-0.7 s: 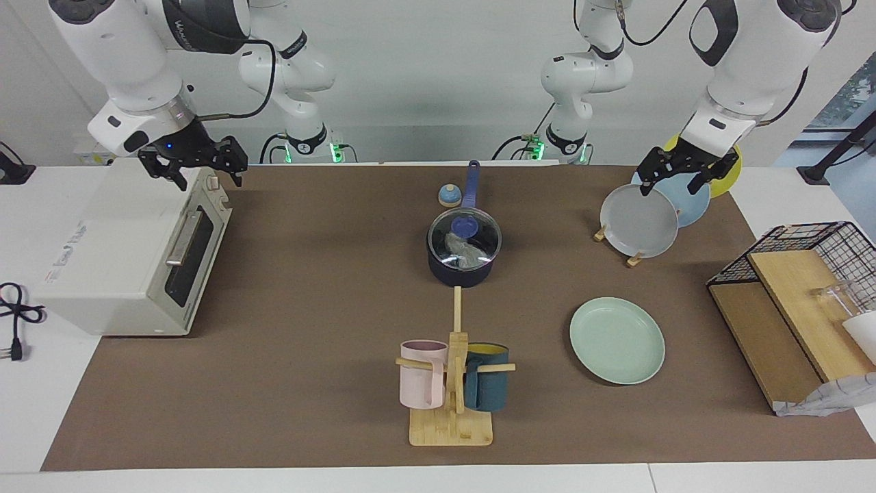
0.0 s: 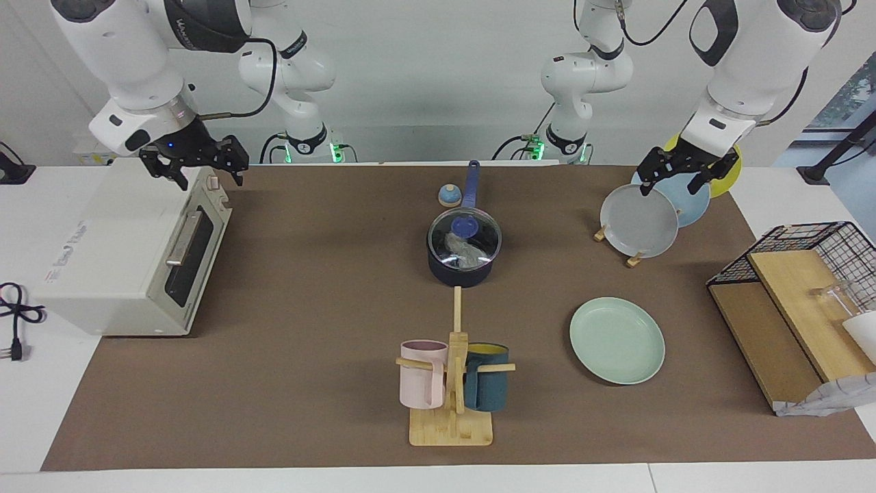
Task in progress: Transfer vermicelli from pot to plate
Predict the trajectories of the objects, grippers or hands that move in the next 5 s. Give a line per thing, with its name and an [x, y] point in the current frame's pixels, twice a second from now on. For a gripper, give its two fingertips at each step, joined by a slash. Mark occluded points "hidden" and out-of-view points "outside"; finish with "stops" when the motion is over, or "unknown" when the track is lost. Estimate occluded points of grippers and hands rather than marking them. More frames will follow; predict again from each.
glass lid with blue knob: [464, 238] [464, 238] [464, 238] [464, 238] [464, 238] [466, 238] [468, 238] [468, 239] [471, 239] [465, 238] [425, 249]
robot's right gripper: [188, 186]/[238, 182] [235, 191]/[284, 182] [368, 198]/[412, 194] [439, 213]/[481, 211] [453, 228]/[492, 226] [453, 229]/[490, 226] [454, 231]/[486, 228] [451, 232]/[485, 228] [452, 232]/[482, 229] [450, 231]/[473, 228] [411, 236]/[435, 232]

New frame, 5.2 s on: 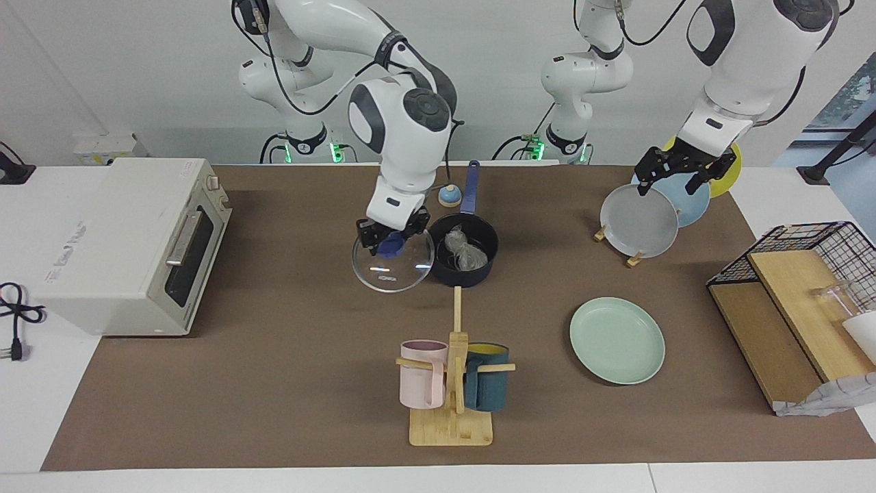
glass lid with blue knob: [393, 259] [314, 296] [289, 310] [280, 318] stops
white vermicelli bundle: [465, 251] [465, 251] [465, 251] [465, 251] [465, 254] [545, 245] [611, 291] [615, 317] [610, 327] stops
robot's left gripper: [645, 192]/[689, 190] [527, 203]/[568, 201] [456, 246]/[492, 244] [449, 256]/[482, 254] [461, 257]/[470, 256] [536, 231]/[540, 230] [635, 291]/[638, 290] [618, 326]/[622, 325] [619, 327]/[634, 325] [645, 254]/[686, 250] [641, 193]/[683, 190]
robot's right gripper: [375, 252]/[399, 246] [282, 297]/[309, 289] [254, 316]/[279, 308] [257, 309]/[297, 300] [245, 278]/[291, 271] [205, 220]/[256, 217] [207, 188]/[257, 185] [204, 188]/[253, 185] [205, 188]/[253, 185] [197, 185]/[246, 182] [194, 184]/[244, 182]

